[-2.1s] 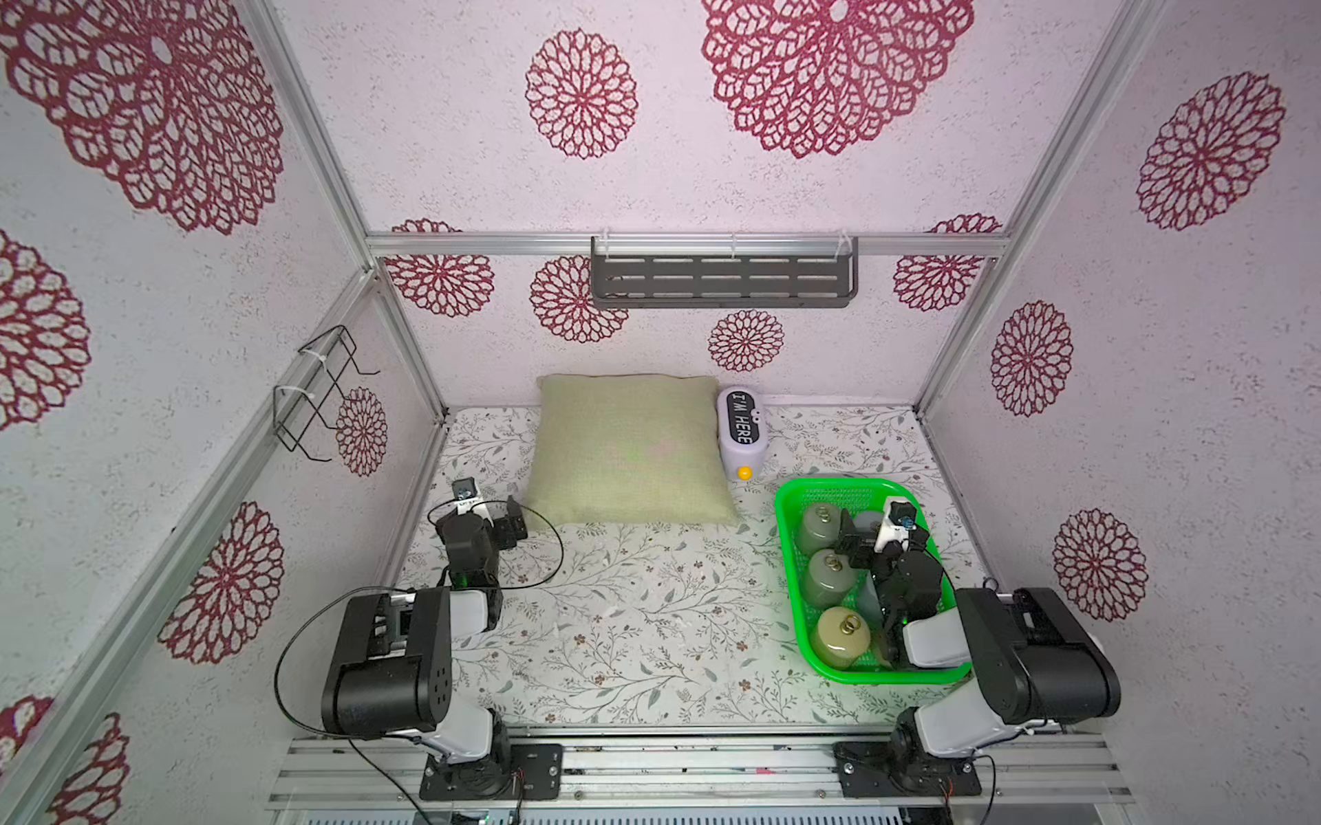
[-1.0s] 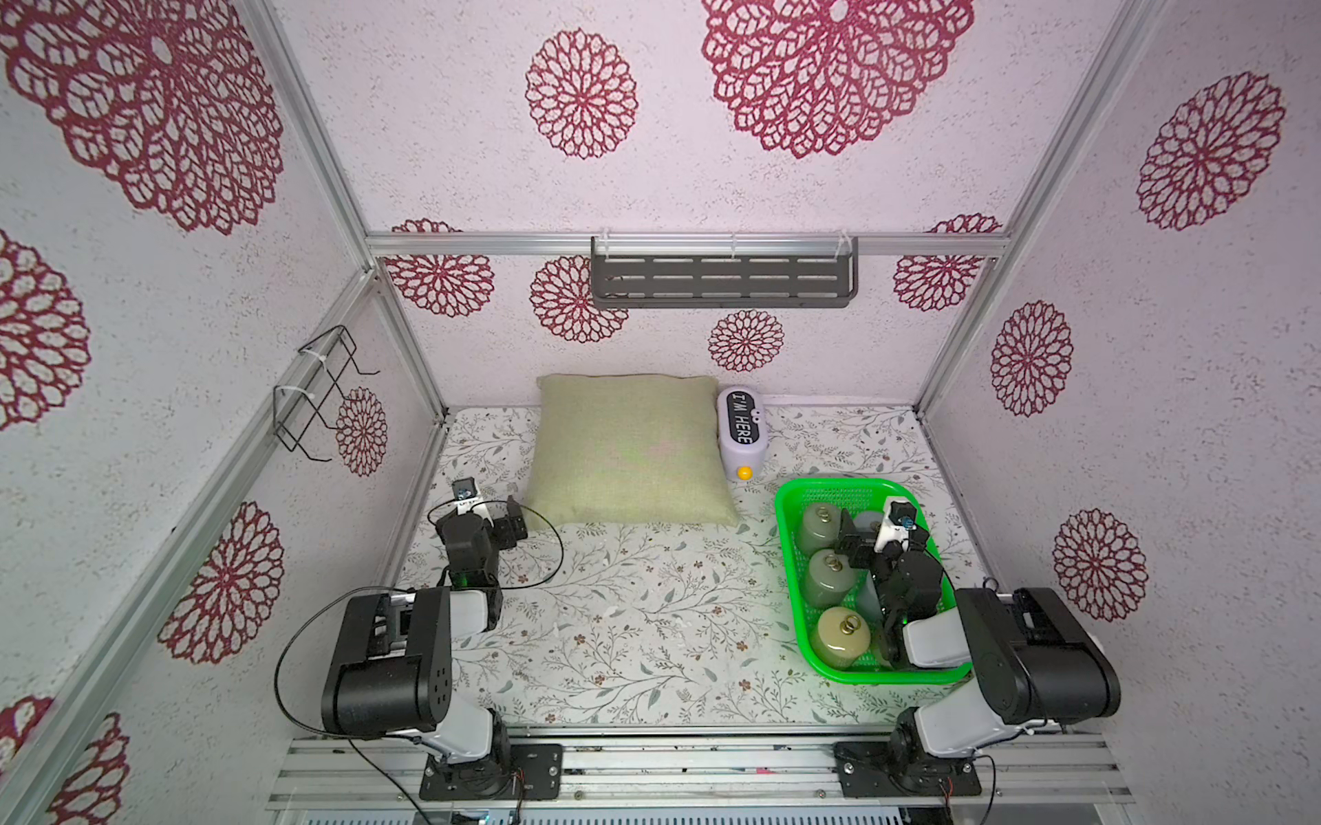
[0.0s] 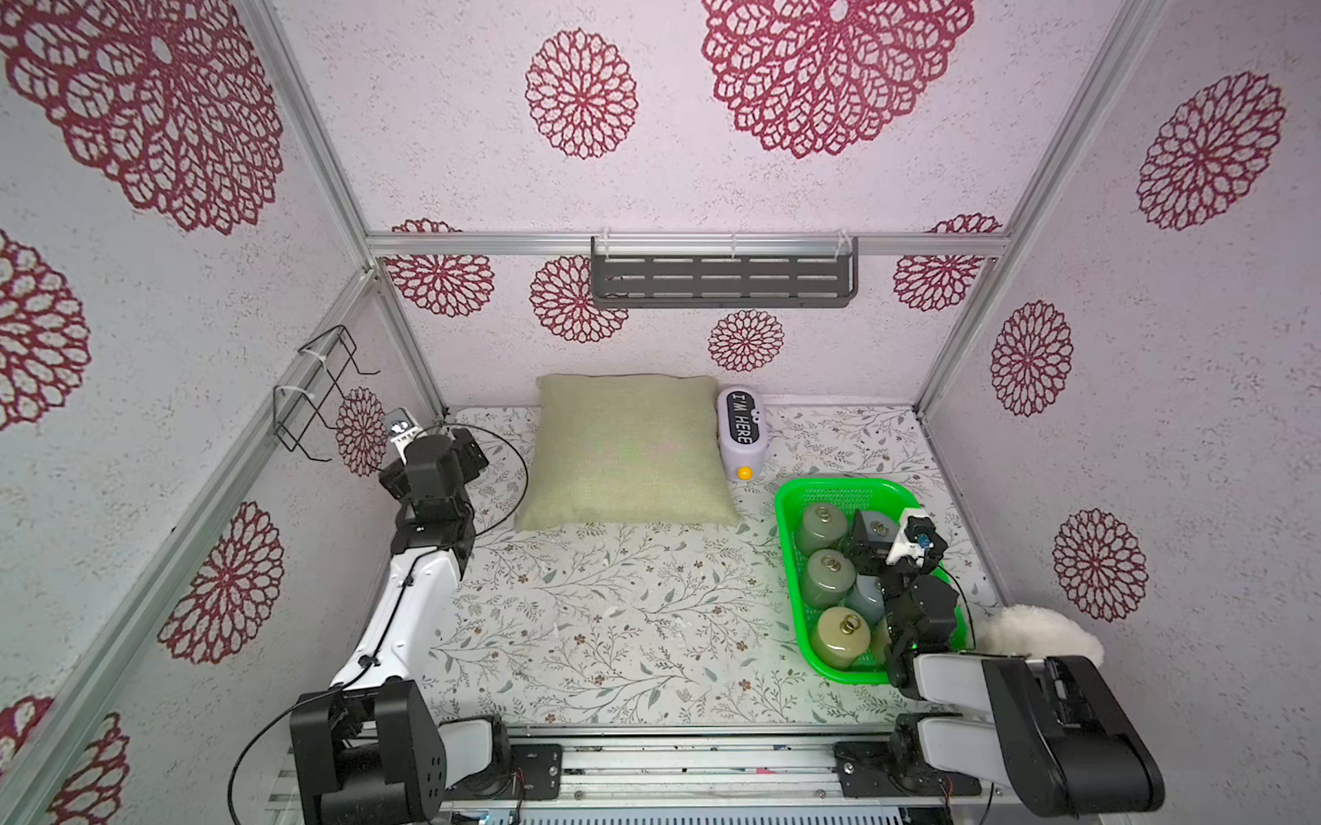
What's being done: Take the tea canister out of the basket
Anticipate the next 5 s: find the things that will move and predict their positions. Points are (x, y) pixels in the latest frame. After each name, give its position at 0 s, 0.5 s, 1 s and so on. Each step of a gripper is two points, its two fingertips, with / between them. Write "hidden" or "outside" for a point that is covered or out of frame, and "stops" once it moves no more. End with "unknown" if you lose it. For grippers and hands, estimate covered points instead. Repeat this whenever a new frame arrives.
green plastic basket: (873, 580) (873, 580) (873, 580) (873, 580) (873, 580) (861, 582) (838, 588) (802, 601) (762, 606) (710, 604) (685, 601)
blue-grey tea canister: (871, 534) (871, 534) (871, 534) (871, 534) (871, 534) (858, 537) (834, 542) (802, 553) (763, 556) (716, 555) (698, 554)
blue-grey tea canister: (877, 592) (877, 592) (877, 592) (877, 592) (877, 592) (865, 594) (842, 598) (809, 611) (770, 616) (717, 614) (694, 610)
beige tea canister: (902, 635) (902, 635) (902, 635) (902, 635) (902, 635) (891, 638) (869, 643) (837, 657) (796, 661) (741, 660) (714, 659)
beige tea canister: (840, 635) (840, 635) (840, 635) (840, 635) (840, 635) (829, 640) (807, 648) (772, 663) (731, 670) (675, 667) (646, 661)
olive green tea canister: (822, 526) (822, 526) (822, 526) (822, 526) (822, 526) (809, 530) (786, 536) (753, 547) (713, 552) (666, 548) (649, 546)
olive green tea canister: (828, 577) (828, 577) (828, 577) (828, 577) (828, 577) (816, 581) (793, 588) (759, 601) (719, 606) (668, 604) (646, 599)
robot's left gripper: (399, 464)/(452, 434) (430, 484)/(475, 448) (582, 495)/(631, 478) (719, 536)/(773, 531) (751, 556)/(796, 556) (773, 559)/(783, 558) (745, 568)/(754, 566) (716, 582)/(725, 580) (667, 590)/(676, 588) (615, 587)/(624, 585) (599, 578)/(608, 577)
robot's right gripper: (857, 512)/(915, 517) (874, 487)/(926, 504) (842, 501)/(884, 518) (860, 500)/(908, 521) (865, 507)/(914, 527) (865, 506)/(913, 526) (864, 504)/(913, 524) (861, 504)/(909, 523) (857, 504)/(905, 522) (835, 511)/(882, 526) (807, 522)/(853, 532)

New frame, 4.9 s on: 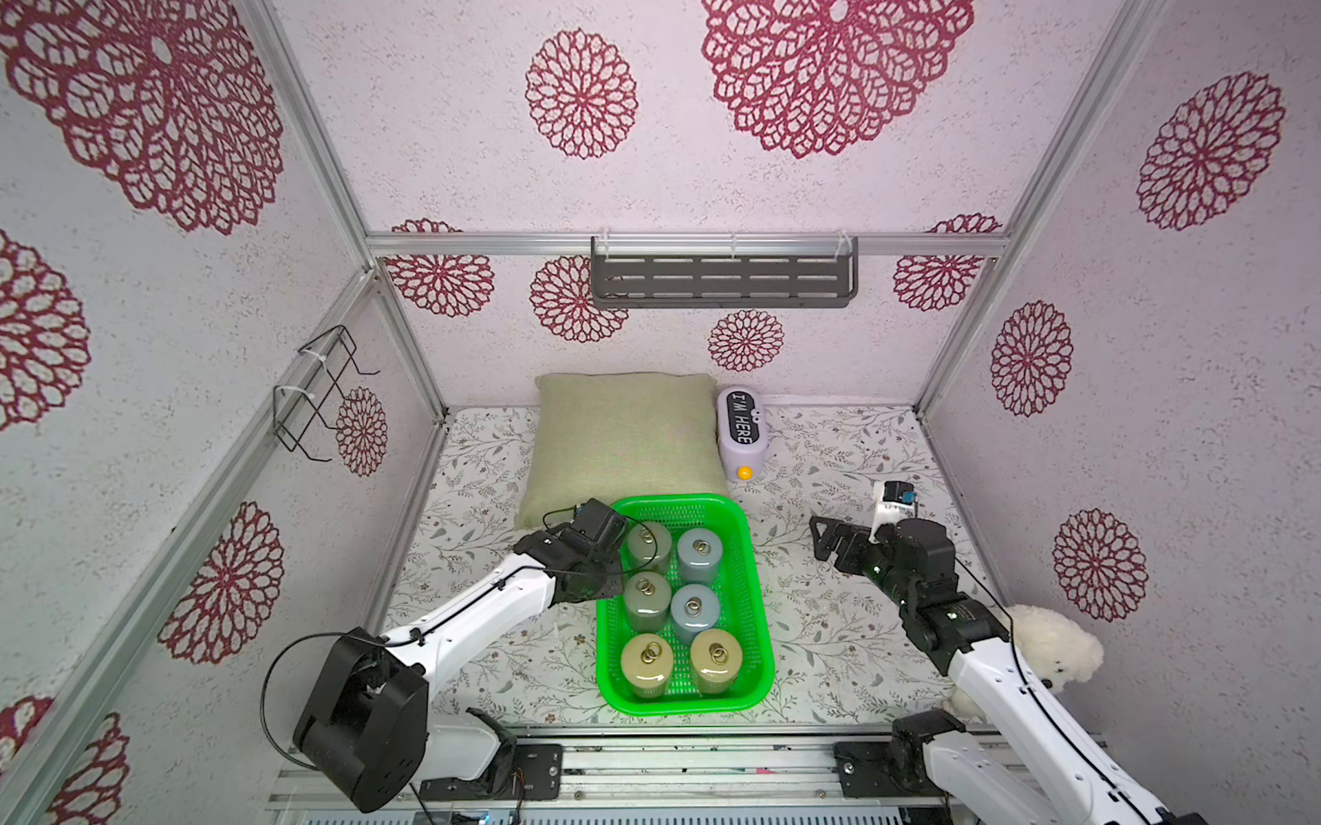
blue-grey tea canister: (698, 555) (702, 549) (702, 549) (702, 549) (702, 549) (702, 549) (702, 549) (710, 540) (724, 525) (748, 514) (799, 518)
robot's left gripper: (597, 581)/(606, 580) (582, 567)/(617, 560) (574, 554)/(624, 542) (587, 571)/(635, 564) (589, 566)/(636, 559) (589, 566)/(637, 560) (593, 568)/(640, 563) (593, 568)/(641, 563) (596, 570)/(644, 566) (610, 565)/(657, 564) (620, 566)/(668, 568)
robot's right gripper: (812, 520)/(858, 530) (777, 532)/(823, 535) (710, 526)/(757, 515) (691, 545)/(735, 530) (676, 543)/(722, 526) (682, 563)/(726, 541) (677, 561)/(718, 540) (680, 560)/(718, 541) (686, 539)/(726, 520) (729, 502)/(775, 490) (785, 516)/(831, 514)

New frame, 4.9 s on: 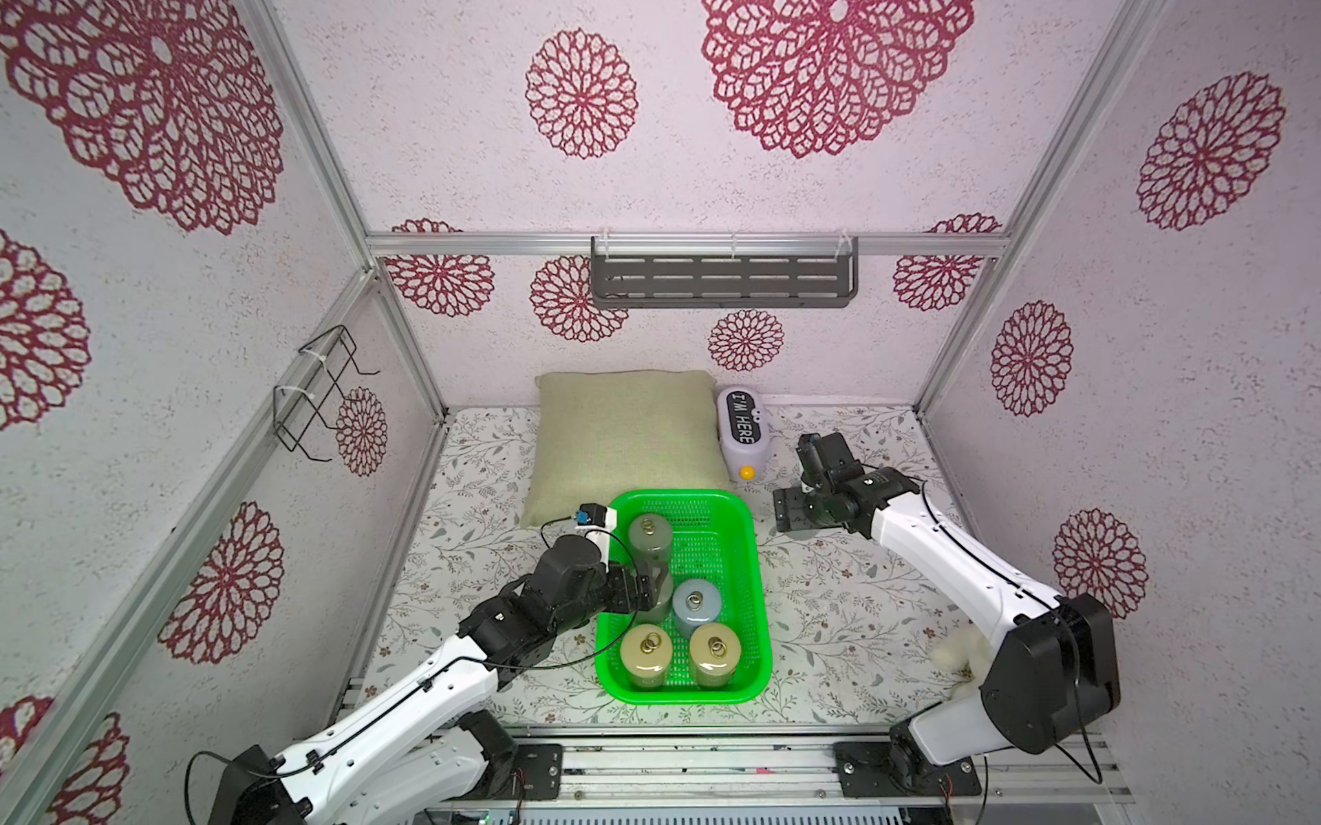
robot's left gripper: (619, 566)/(667, 568) (621, 566)/(669, 569) (620, 565)/(668, 568) (619, 566)/(667, 568) (616, 563)/(665, 564) (598, 581)/(650, 577) (594, 601)/(644, 598) stops
robot's right gripper: (780, 511)/(826, 507) (782, 515)/(825, 517) (769, 510)/(810, 511) (763, 503)/(810, 505) (776, 485)/(827, 488) (724, 521)/(776, 510) (685, 585)/(732, 559) (680, 612)/(725, 583) (677, 624)/(721, 594) stops

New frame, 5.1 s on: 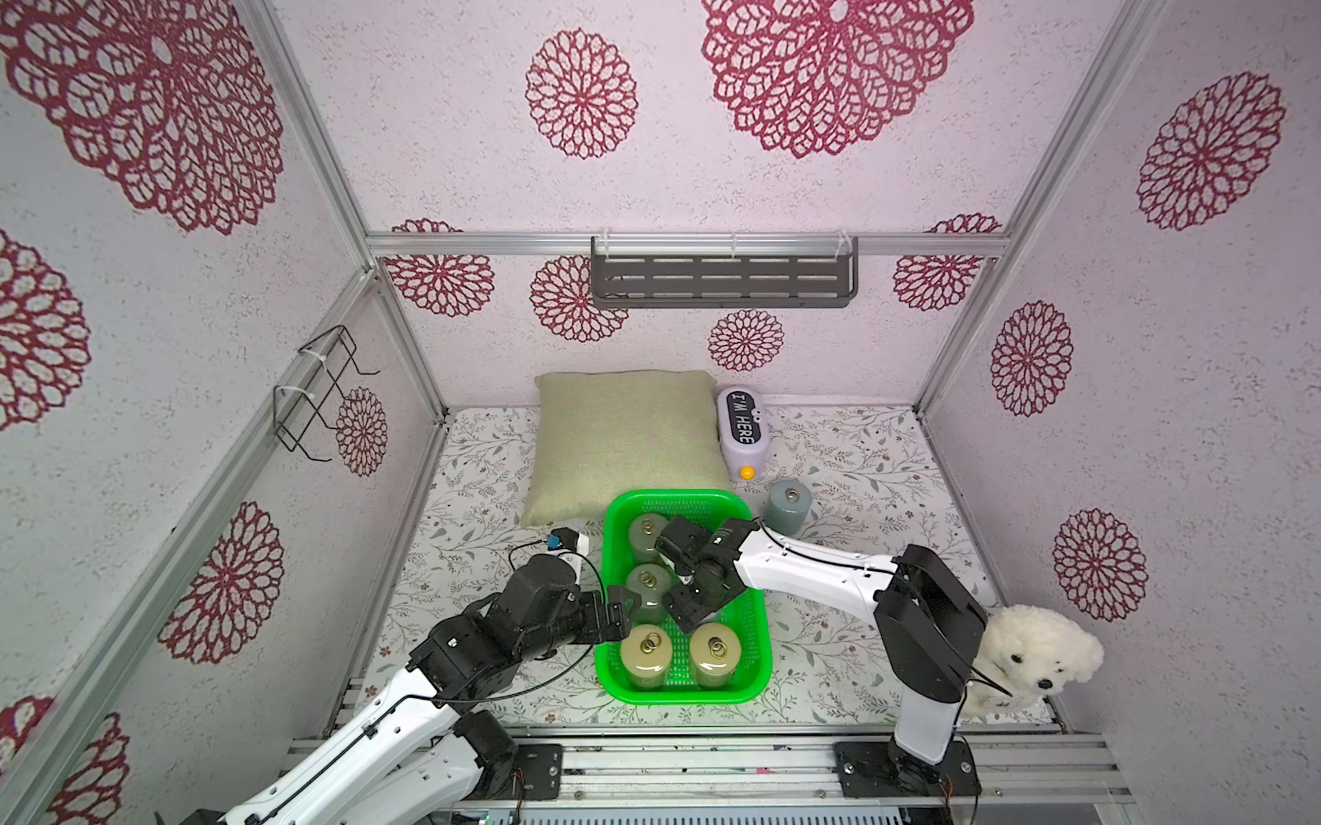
blue-grey tea canister: (696, 600) (698, 580) (755, 529) (806, 515) (835, 514) (842, 511) (838, 508) (838, 507) (838, 507) hidden (838, 507)
robot's left gripper: (590, 603)/(640, 601) (603, 590)/(651, 588) (626, 569)/(671, 569) (640, 557)/(681, 560) (640, 558)/(678, 563) (637, 558)/(676, 563) (635, 557)/(675, 563) (634, 558)/(674, 563) (626, 565)/(668, 568) (618, 587)/(663, 588) (609, 606)/(655, 606)
robot's right gripper: (678, 620)/(715, 594) (680, 588)/(720, 563) (735, 523)/(781, 512) (802, 506)/(850, 506) (829, 504)/(875, 512) (824, 504)/(866, 512) (820, 505)/(862, 512) (819, 495)/(868, 505) (814, 478)/(866, 488) (730, 534)/(782, 522) (692, 613)/(741, 585)

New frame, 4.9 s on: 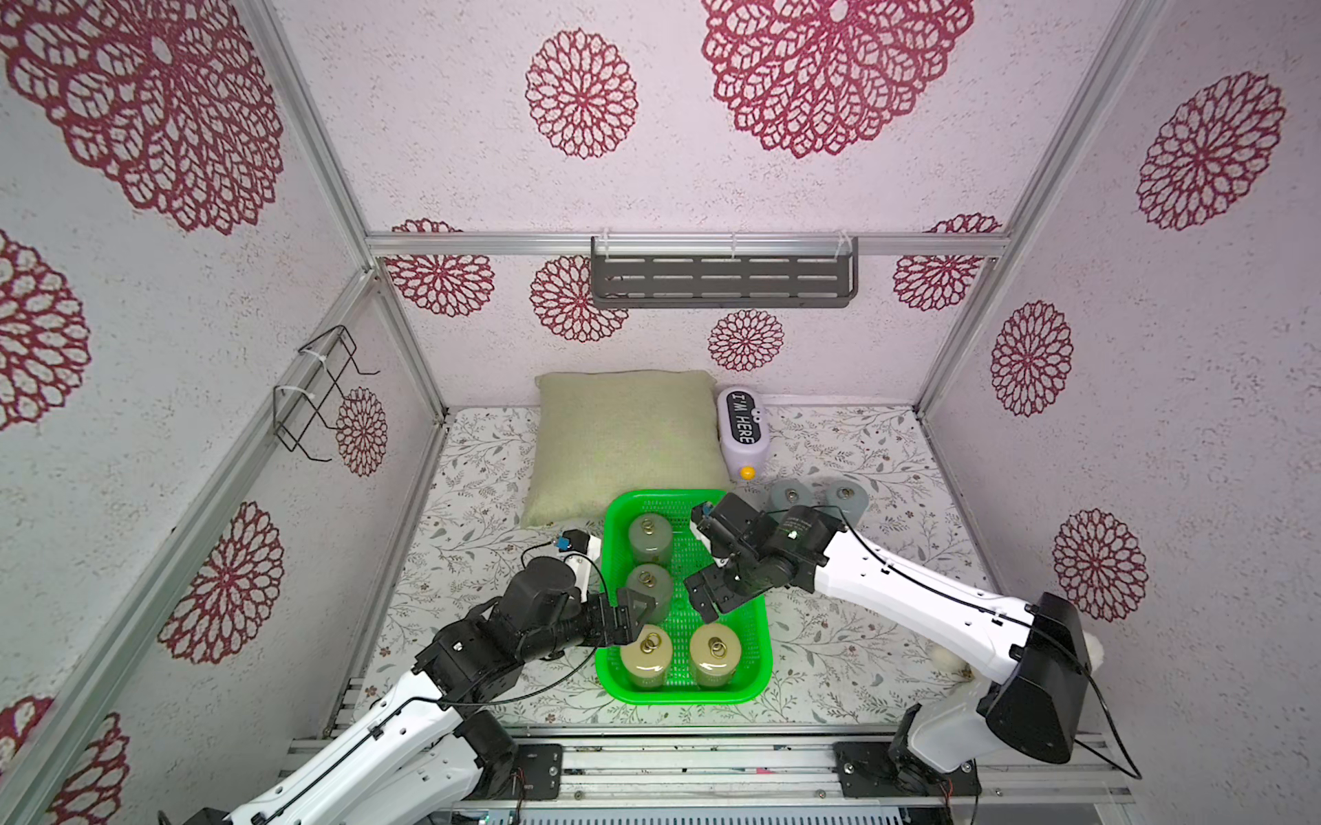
beige tea canister: (714, 654) (714, 654) (714, 654) (714, 654) (712, 652) (726, 618) (753, 566) (799, 538) (838, 543) (852, 550) (855, 549)
robot's left gripper: (610, 605)/(655, 605) (606, 608)/(652, 607) (604, 608)/(650, 608) (603, 607)/(648, 607) (601, 606)/(647, 606) (603, 604)/(648, 604) (617, 595)/(660, 595) (642, 583)/(683, 585) (648, 578)/(689, 583) (643, 574)/(685, 578) (638, 571)/(682, 574)
robot's right gripper: (694, 602)/(743, 576) (696, 660)/(743, 628) (689, 668)/(734, 635) (688, 670)/(730, 639) (692, 668)/(729, 640) (685, 641)/(725, 614) (712, 572)/(756, 555) (777, 530)/(823, 528) (822, 532)/(867, 540) (838, 539)/(882, 550) (837, 537)/(880, 548)

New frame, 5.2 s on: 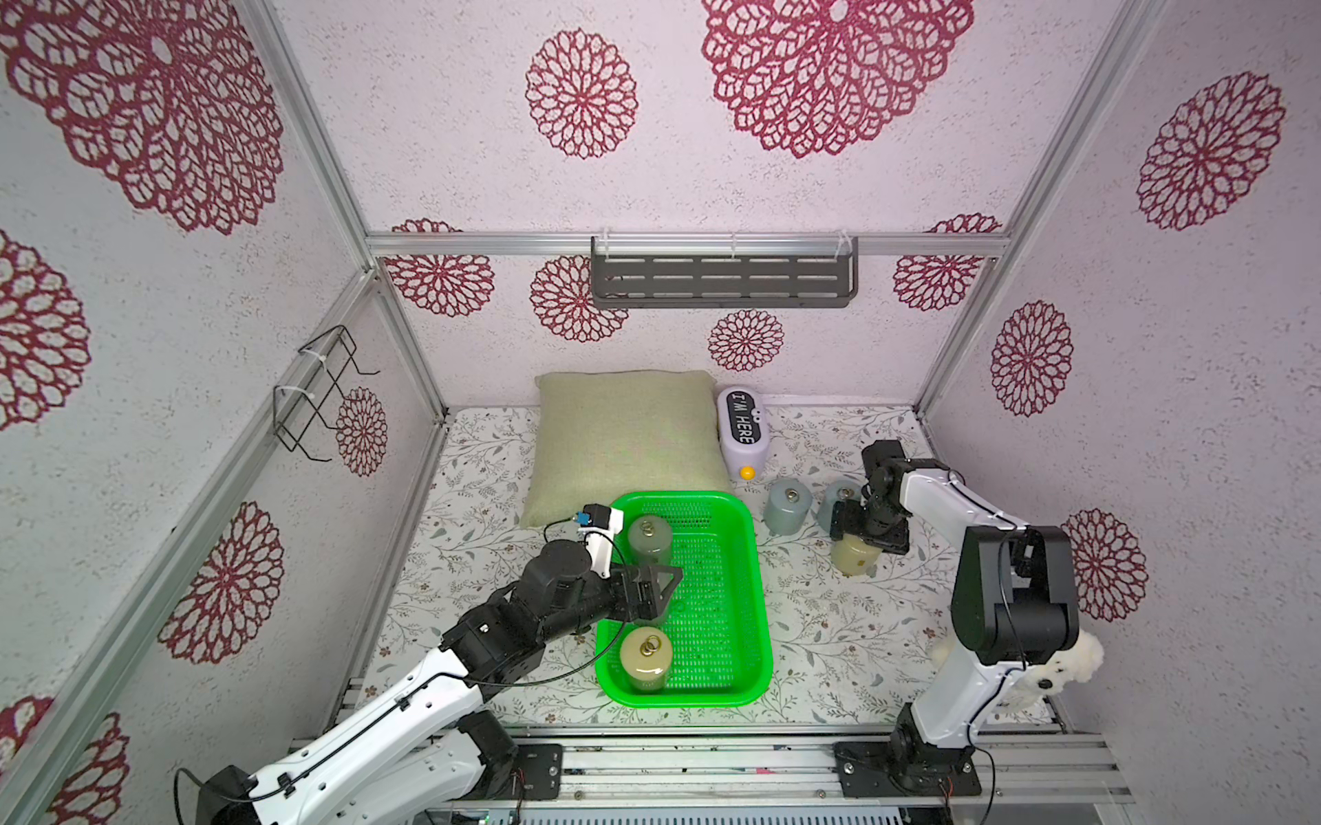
olive green tea canister: (650, 540) (650, 540) (650, 540) hidden (650, 540) (650, 540) (650, 540) (649, 540) (645, 536) (623, 529) (584, 538)
robot's left gripper: (638, 571)/(682, 574) (636, 572)/(681, 575) (632, 565)/(682, 564) (625, 553)/(681, 553) (616, 545)/(672, 546) (620, 546)/(670, 547) (624, 549)/(671, 550) (625, 545)/(669, 546) (622, 542)/(667, 543) (604, 519)/(653, 519) (548, 546)/(601, 543)
robot's right gripper: (836, 537)/(881, 548) (839, 516)/(891, 532) (804, 511)/(854, 520) (766, 547)/(807, 545) (756, 562)/(792, 554) (756, 569)/(790, 559) (755, 569)/(789, 558) (754, 569)/(787, 557) (751, 572)/(783, 560) (722, 593)/(752, 575) (692, 598)/(722, 575)

